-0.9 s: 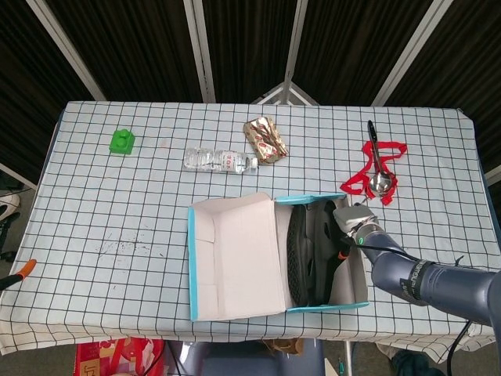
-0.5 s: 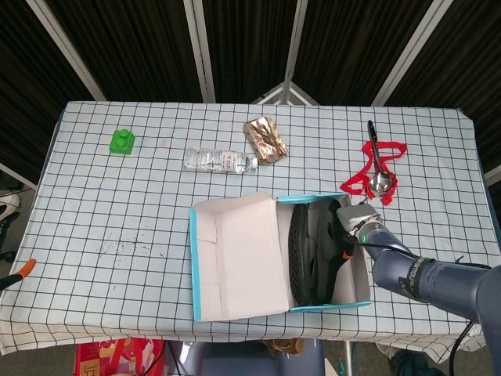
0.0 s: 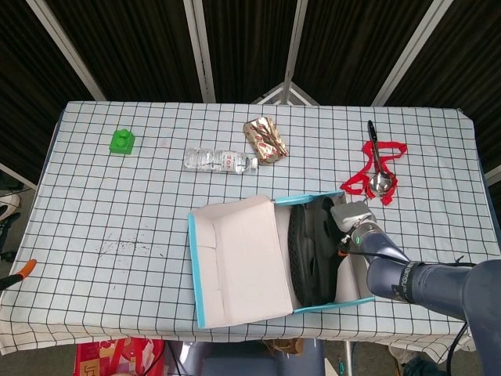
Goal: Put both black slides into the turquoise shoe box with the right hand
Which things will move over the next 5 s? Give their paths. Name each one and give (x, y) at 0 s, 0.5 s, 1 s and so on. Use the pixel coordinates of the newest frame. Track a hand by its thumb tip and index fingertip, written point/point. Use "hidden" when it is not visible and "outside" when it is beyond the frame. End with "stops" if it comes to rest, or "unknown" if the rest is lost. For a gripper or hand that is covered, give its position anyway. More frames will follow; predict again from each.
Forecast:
black slide: (304, 255) (301, 256) (301, 256) (301, 256) (301, 256) (301, 256) (302, 258) (302, 258) (299, 259) (296, 261) (295, 261)
right robot hand: (339, 252)/(326, 210) (333, 249)/(319, 207) (337, 247)/(326, 205) (339, 241)/(327, 196) (319, 232)/(310, 205) (307, 230)/(302, 211) (305, 230)/(302, 212) (300, 230)/(298, 214) (297, 232)/(295, 215) (296, 233)/(294, 216) (301, 225)/(299, 210)

